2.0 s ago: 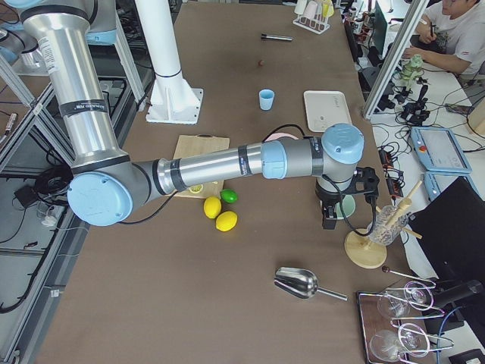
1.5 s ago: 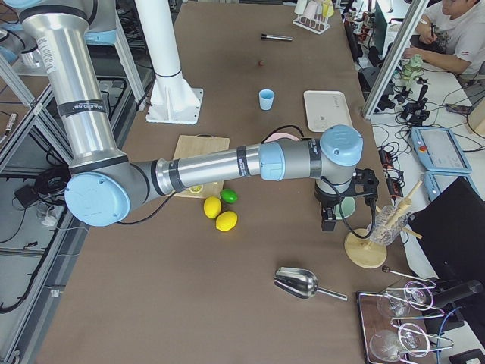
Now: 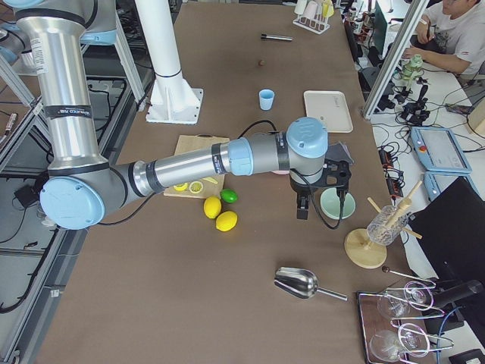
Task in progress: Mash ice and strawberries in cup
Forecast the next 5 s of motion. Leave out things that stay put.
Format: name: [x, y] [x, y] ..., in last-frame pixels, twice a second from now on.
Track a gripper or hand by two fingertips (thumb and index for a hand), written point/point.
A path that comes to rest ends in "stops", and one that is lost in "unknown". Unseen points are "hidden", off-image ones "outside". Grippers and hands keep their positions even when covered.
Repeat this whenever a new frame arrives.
hand on the left: [430, 35]/[433, 37] [427, 32]/[430, 35] [427, 29]/[429, 30] [427, 27]/[429, 24] stops
robot's right gripper: [305, 188]/[303, 215] [305, 179]/[303, 206] [306, 163]/[307, 188] [304, 125]/[305, 144] [295, 137]/[297, 153] [290, 140]/[293, 156] [287, 143]/[290, 159] [285, 146]/[288, 161] stops

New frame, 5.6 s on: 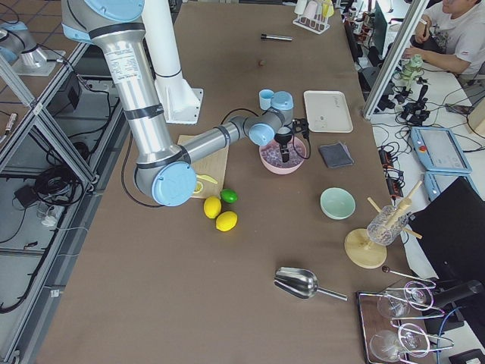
clear ice cube: [286, 161] [286, 161] [286, 161] [286, 161] [287, 159] [291, 154] [294, 145] [288, 106] [279, 82] [274, 80] [272, 86]
robot's right gripper: [282, 147]/[285, 161] [280, 147]/[284, 161] [278, 146]/[284, 160] [277, 147]/[284, 161] [278, 150]/[284, 162] [281, 148]/[287, 160] [285, 134]/[291, 146] [284, 90]/[287, 101] [276, 67]/[277, 77] [272, 76]/[273, 85] [271, 82]/[272, 90]

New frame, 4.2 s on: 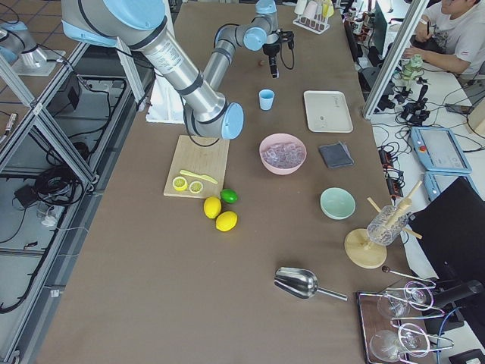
clear ice cube: [275, 77] [273, 83] [271, 89] [269, 93] [268, 93] [268, 94] [268, 95] [268, 96] [268, 96] [268, 96] hidden
robot's right gripper: [274, 70]/[274, 79] [271, 80]/[273, 89] [269, 84]/[270, 92] [267, 86]/[268, 94] stops

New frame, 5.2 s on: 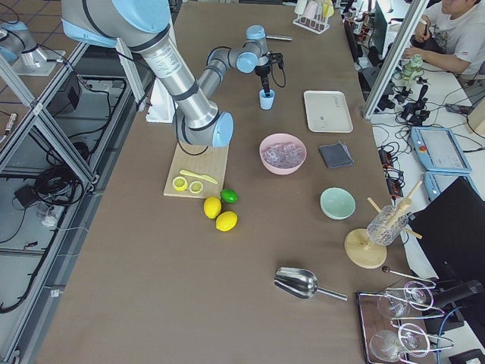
small red strawberry: hidden [261, 62] [261, 62] [261, 62] [261, 62] [261, 62] [261, 62] [263, 66] [268, 76] [273, 85] [270, 92]
robot's left gripper: outside/[298, 1] outside/[298, 4] [290, 19]/[288, 24] [274, 41]/[273, 48] [266, 57]/[263, 64] [264, 60]/[262, 67] [263, 64]/[262, 66] [263, 63]/[262, 66] [271, 69]/[270, 72] [275, 85]/[274, 88] [273, 92]/[272, 94]
robot's right gripper: [266, 85]/[268, 96] [273, 76]/[275, 89] [292, 95]/[297, 109] [302, 131]/[312, 148] [300, 157]/[315, 177] [293, 174]/[307, 195] [293, 175]/[307, 196] [292, 177]/[306, 198] [289, 182]/[302, 204] [282, 190]/[295, 213] [280, 192]/[293, 215]

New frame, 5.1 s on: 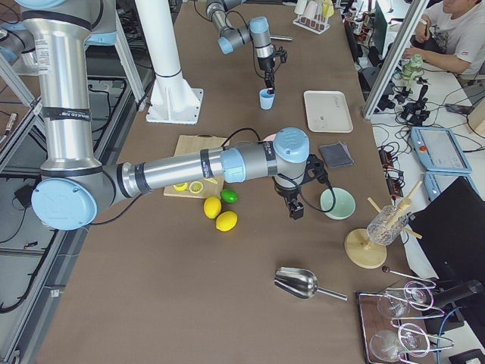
steel muddler with black tip: [277, 37] [277, 37] [277, 37] [277, 37] [277, 37] [277, 37] [277, 37] [277, 37] [283, 32] [294, 24] [304, 16]
hand on the left: [427, 30]/[430, 33] [429, 35]/[431, 40] [430, 40]/[432, 46] [431, 39]/[433, 44] [430, 33]/[433, 36] [429, 30]/[432, 33] stops
robot's left gripper: [272, 92]/[271, 95] [272, 87]/[271, 92] [297, 47]/[298, 53] [304, 24]/[304, 31] [295, 25]/[295, 32] [293, 28]/[292, 35] [288, 35]/[287, 42] [285, 38]/[284, 43] [284, 43]/[284, 45] [291, 39]/[290, 41] [314, 17]/[313, 18]
robot's right gripper: [280, 192]/[293, 215] [280, 192]/[292, 215] [282, 191]/[294, 213] [284, 190]/[298, 212] [279, 196]/[293, 218] [276, 199]/[290, 222] [278, 200]/[292, 222] [277, 202]/[291, 224] [276, 205]/[290, 228] [276, 207]/[290, 230] [276, 212]/[288, 235]

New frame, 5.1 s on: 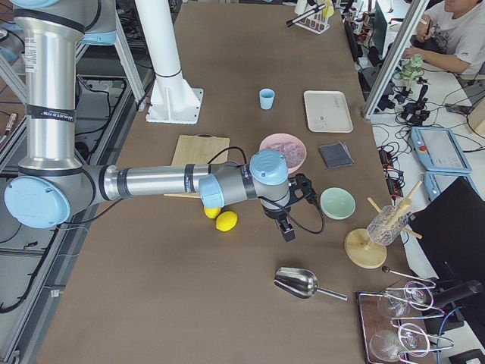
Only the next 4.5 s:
steel muddler with black tip: [305, 15] [295, 36] [285, 56] [283, 66] [282, 72] [281, 76] [280, 77] [280, 79] [282, 77] [286, 74]
hand on the left: [430, 29]/[433, 31] [429, 30]/[432, 32] [428, 30]/[431, 33] [417, 30]/[416, 31] [402, 29]/[398, 28] [404, 29]/[400, 28] [415, 30]/[414, 31] [425, 31]/[427, 34] stops
robot's left gripper: [316, 15]/[316, 16] [312, 29]/[311, 29] [296, 50]/[294, 51] [295, 58]/[293, 59] [293, 65]/[291, 67] [283, 73]/[281, 75] [288, 69]/[286, 71] [291, 70]/[289, 72] [288, 76]/[286, 78] [297, 68]/[294, 70]
robot's right gripper: [275, 212]/[288, 236] [269, 213]/[280, 237] [267, 219]/[275, 244] [269, 222]/[277, 247] [268, 223]/[277, 249] [269, 224]/[277, 250] stops

